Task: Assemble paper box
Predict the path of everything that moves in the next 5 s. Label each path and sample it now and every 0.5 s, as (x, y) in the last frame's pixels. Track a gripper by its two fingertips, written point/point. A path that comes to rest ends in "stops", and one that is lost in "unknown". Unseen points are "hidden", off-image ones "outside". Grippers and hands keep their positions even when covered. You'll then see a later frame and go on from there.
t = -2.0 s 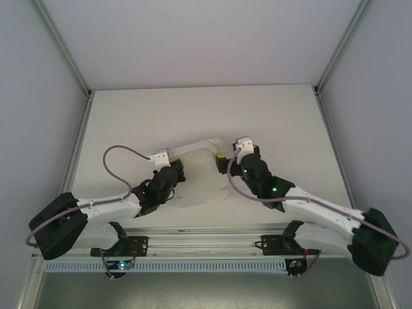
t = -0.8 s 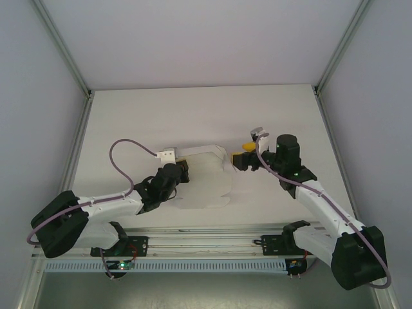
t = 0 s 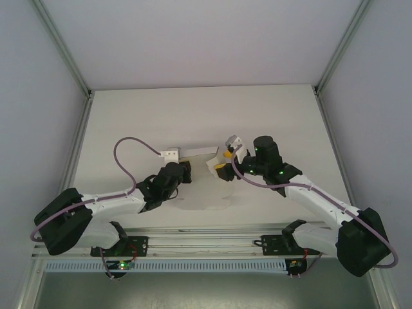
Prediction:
white paper box: (201, 177) (204, 175) (206, 173) (206, 170) (205, 168) (203, 169) (202, 170) (204, 171) (205, 169) (205, 165) (206, 162)
robot's right gripper: (214, 166)/(223, 154) (215, 157)/(223, 149) (225, 146)/(226, 146) (223, 135)/(224, 135) (220, 137)/(222, 137) (220, 151)/(232, 142) (216, 156)/(227, 146) (213, 149)/(222, 141) (218, 145)/(219, 144) (219, 132)/(219, 132) (220, 129)/(220, 129)

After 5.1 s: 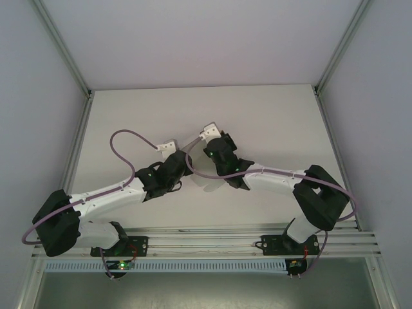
white paper box: (206, 162) (208, 170) (210, 178) (211, 184) (206, 184) (201, 184) (200, 182) (203, 176) (203, 175) stops
robot's left gripper: (187, 160)/(188, 160) (182, 162)/(183, 162) (184, 161)/(185, 161) (200, 167)/(201, 168) (208, 170)/(208, 171) (202, 175)/(203, 176) (204, 168)/(203, 175) (210, 154)/(209, 171) (205, 137)/(215, 161) (161, 158)/(187, 163) (190, 164)/(197, 166)
robot's right gripper: (218, 131)/(218, 131) (207, 148)/(220, 137) (229, 147)/(253, 136) (252, 144)/(274, 144) (259, 148)/(282, 148) (260, 149)/(284, 150) (260, 150)/(284, 151) (262, 150)/(285, 151) (256, 153)/(279, 152) (248, 154)/(270, 151) (245, 157)/(266, 153)

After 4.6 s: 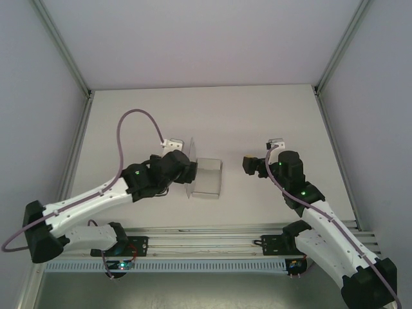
white paper box: (203, 175) (205, 173) (207, 171) (211, 171) (213, 171) (213, 172) (212, 173) (212, 172) (211, 170) (208, 160) (207, 159)
robot's left gripper: (166, 160)/(192, 165) (196, 165)/(196, 165) (203, 163)/(203, 164) (209, 166)/(209, 166) (204, 161)/(205, 161) (204, 162)/(204, 163) (204, 163)/(204, 164) (203, 162)/(204, 163) (204, 160)/(204, 160) (203, 150)/(203, 151) (201, 148)/(202, 149)
robot's right gripper: (246, 155)/(268, 152) (242, 159)/(263, 154) (227, 164)/(240, 156) (227, 166)/(233, 162) (225, 168)/(233, 163) (222, 167)/(233, 159) (226, 165)/(233, 161) (227, 165)/(232, 162) (226, 160)/(226, 160) (226, 148)/(227, 148) (226, 146)/(226, 146)

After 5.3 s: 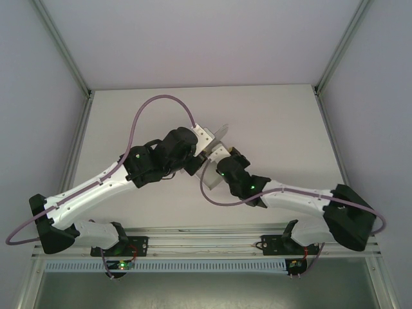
white paper box: (208, 160) (208, 169) (209, 177) (207, 175) (207, 174) (206, 174) (206, 173) (206, 173) (210, 163) (214, 155) (211, 155)
robot's left gripper: (203, 150)/(203, 151) (206, 154)/(207, 154) (212, 168)/(212, 168) (207, 157)/(207, 166) (188, 145)/(195, 169) (173, 154)/(184, 173) (185, 159)/(188, 167) (186, 163)/(186, 163) (192, 154)/(192, 154) (192, 146)/(192, 146) (192, 143)/(192, 142)
robot's right gripper: (227, 150)/(230, 148) (232, 163)/(253, 149) (243, 156)/(266, 149) (249, 156)/(272, 152) (236, 163)/(256, 152) (228, 165)/(241, 153) (227, 164)/(234, 156) (230, 160)/(230, 160) (234, 153)/(234, 153) (231, 143)/(232, 143) (230, 144)/(230, 144)

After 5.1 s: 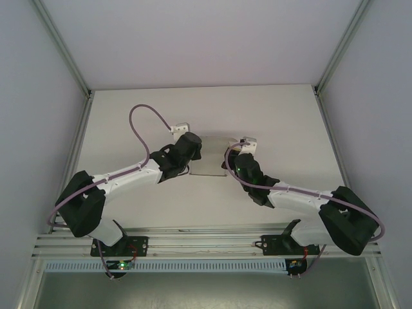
white paper box: (210, 155) (210, 158) (212, 160) (212, 165) (213, 171) (210, 174) (208, 176) (209, 185) stops
robot's left gripper: (192, 144)/(192, 144) (191, 151)/(191, 151) (194, 159)/(194, 159) (188, 168)/(202, 168) (175, 168)/(199, 167) (164, 162)/(186, 154) (183, 172)/(196, 164) (192, 176)/(198, 172) (194, 173)/(201, 169) stops
robot's right gripper: (229, 146)/(230, 146) (225, 149)/(225, 149) (229, 158)/(229, 158) (231, 161)/(231, 161) (233, 165)/(233, 165) (229, 168)/(230, 168) (226, 170)/(227, 170) (224, 176)/(231, 174) (228, 183)/(239, 179) (226, 161)/(243, 157) (218, 170)/(235, 165)

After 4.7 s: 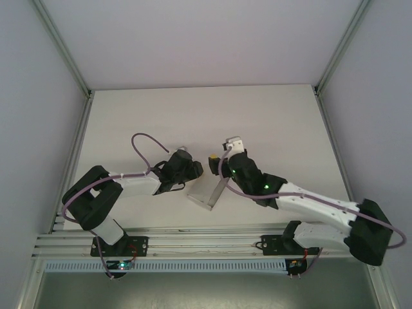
white paper box: (209, 184) (210, 189) (208, 184) (210, 184) (212, 185) (209, 189) (205, 192) (204, 193) (203, 194) (202, 193) (205, 190)
robot's left gripper: (193, 172)/(201, 169) (196, 173)/(204, 170) (183, 170)/(203, 165) (186, 189)/(202, 184) (192, 186)/(198, 183) (192, 183)/(194, 182) (185, 186)/(186, 186) (183, 186)/(183, 186) (183, 185)/(184, 185) (182, 186)/(182, 186) (179, 181)/(189, 178)
robot's right gripper: (213, 154)/(231, 149) (220, 173)/(237, 170) (224, 171)/(238, 172) (225, 171)/(239, 173) (227, 174)/(241, 175) (229, 172)/(246, 172) (219, 180)/(232, 181) (213, 189)/(224, 191) (210, 188)/(220, 191) (213, 188)/(219, 190) (218, 184)/(221, 184)

